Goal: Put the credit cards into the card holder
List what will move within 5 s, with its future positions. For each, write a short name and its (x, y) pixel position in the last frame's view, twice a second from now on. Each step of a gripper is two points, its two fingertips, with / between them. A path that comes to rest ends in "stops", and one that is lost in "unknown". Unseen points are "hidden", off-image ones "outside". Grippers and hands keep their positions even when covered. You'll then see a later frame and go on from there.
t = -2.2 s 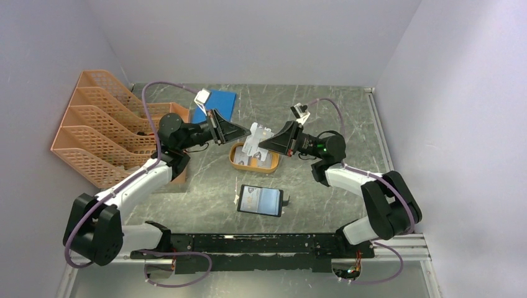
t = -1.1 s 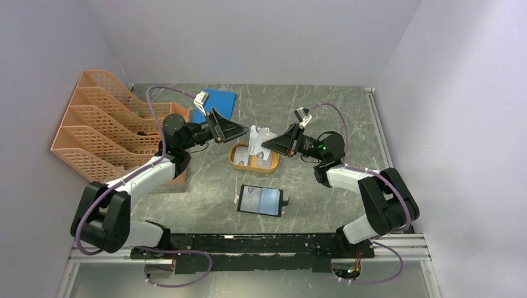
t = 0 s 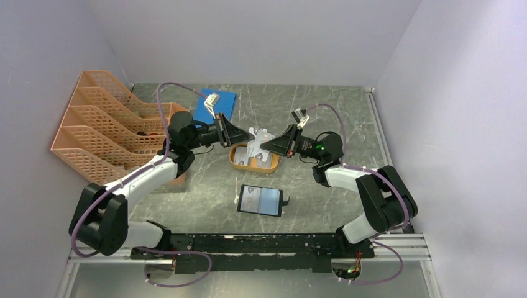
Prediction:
silver credit card: (254, 142) (253, 139) (250, 139) (248, 148) (247, 151) (245, 153) (243, 155) (242, 156) hidden (242, 156) (242, 156)
silver credit card: (263, 147) (265, 157) (261, 202) stops
robot's left gripper: (253, 137)/(253, 137) (249, 134)/(249, 134) (245, 133)/(245, 133) (246, 145)/(246, 145) (248, 142)/(248, 142) (245, 149)/(246, 149) (237, 150)/(245, 149) (239, 157)/(252, 160) (246, 187)/(258, 192) (250, 197)/(260, 202) (255, 200)/(260, 202)
robot's right gripper: (261, 145)/(261, 145) (263, 145)/(263, 145) (265, 145)/(265, 145) (269, 154)/(272, 154) (263, 161)/(269, 162) (267, 161)/(273, 162) (268, 164)/(275, 165) (257, 190)/(267, 189) (267, 204)/(277, 207) stops

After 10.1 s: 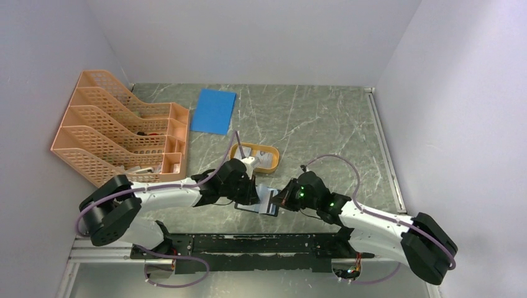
silver credit card: (266, 202) (274, 155) (281, 109) (281, 106) (284, 106) (259, 106) (230, 108) (228, 105) (228, 105) (228, 110) (253, 155)
robot's left gripper: (259, 201)/(259, 201) (245, 164)/(257, 168) (234, 118)/(248, 119) (256, 107)/(273, 100) (272, 105)/(277, 103) (253, 106)/(253, 106) (219, 109)/(219, 109) (218, 107)/(218, 107) (218, 107)/(218, 107) (220, 115)/(221, 113) (228, 167)/(244, 168)
robot's right gripper: (271, 200)/(271, 200) (270, 167)/(270, 167) (289, 114)/(289, 113) (281, 110)/(281, 110) (283, 112)/(283, 111) (263, 132)/(284, 107) (246, 142)/(250, 139) (246, 118)/(242, 118) (227, 116)/(227, 116) (227, 120)/(227, 120) (263, 177)/(263, 177)

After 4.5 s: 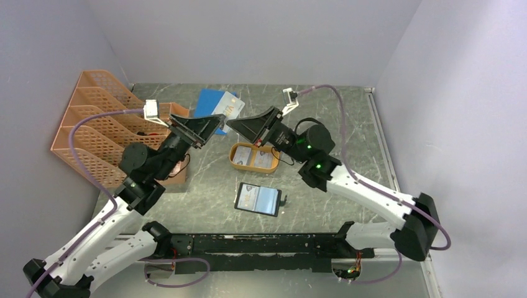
silver credit card: (228, 110) (254, 158) (276, 196) (282, 201) (280, 204) (278, 206) stops
robot's left gripper: (220, 116)/(222, 114) (229, 171)/(246, 172) (252, 190)/(268, 197) (252, 194)/(264, 199) (258, 195)/(261, 196) stops
robot's right gripper: (228, 121)/(228, 121) (264, 182)/(264, 182) (279, 198)/(279, 198) (285, 205)/(285, 205) (283, 209)/(283, 209) (281, 212)/(281, 212) stops

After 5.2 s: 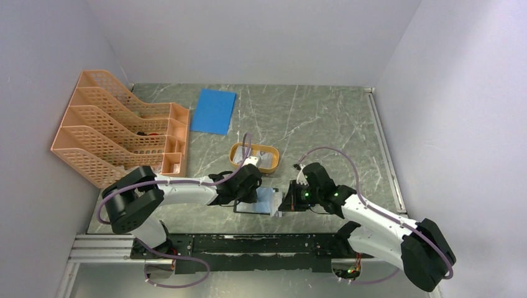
silver credit card: (276, 204) (274, 207) (272, 208) (268, 208) (261, 205) (252, 206) (254, 206) (257, 206) (257, 205) (255, 204) (255, 201)
robot's left gripper: (256, 196)/(256, 196) (256, 197)/(256, 197) (255, 197)/(255, 197) (248, 196)/(254, 197) (244, 190)/(254, 192) (238, 190)/(245, 192) (227, 193)/(233, 194) (225, 196)/(230, 196) (226, 197)/(230, 198) stops
robot's right gripper: (279, 209)/(279, 209) (278, 212)/(278, 212) (276, 212)/(276, 212) (273, 213)/(273, 213) (265, 209)/(265, 209) (255, 208)/(256, 208) (261, 207)/(261, 207) (260, 208)/(260, 208) (260, 209)/(260, 209) (258, 207)/(258, 207) (257, 205)/(257, 205)

